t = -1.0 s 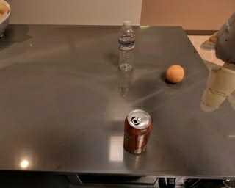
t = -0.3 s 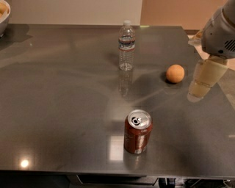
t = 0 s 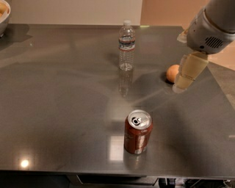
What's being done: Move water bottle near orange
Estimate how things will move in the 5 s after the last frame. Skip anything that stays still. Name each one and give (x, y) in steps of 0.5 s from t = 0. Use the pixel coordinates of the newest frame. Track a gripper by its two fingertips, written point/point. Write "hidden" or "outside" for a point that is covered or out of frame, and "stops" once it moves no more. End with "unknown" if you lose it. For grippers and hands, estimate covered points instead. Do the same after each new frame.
clear plastic water bottle: (127, 46) (127, 46) (127, 46) (127, 46) (127, 46) (127, 46) (127, 46) (128, 45) (130, 44) (139, 46) (148, 48)
robot gripper with beige fingers: (178, 89)/(180, 39) (158, 75)/(166, 32) (144, 62)/(158, 28) (136, 55)/(148, 29) (129, 52)/(139, 30) (123, 49)/(131, 31) (121, 46)/(126, 33) (123, 42)/(128, 32) (126, 39)/(130, 32) (135, 40)/(139, 33) (145, 42)/(148, 35)

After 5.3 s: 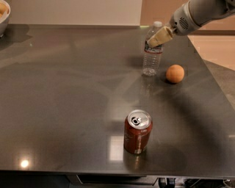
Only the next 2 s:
clear plastic water bottle: (153, 49) (155, 50) (157, 51) (159, 51) (160, 52)
robot gripper with beige fingers: (151, 44)/(155, 37) (153, 45)/(156, 38) (155, 46)/(158, 38) (156, 47)/(159, 39) (158, 47)/(160, 39)

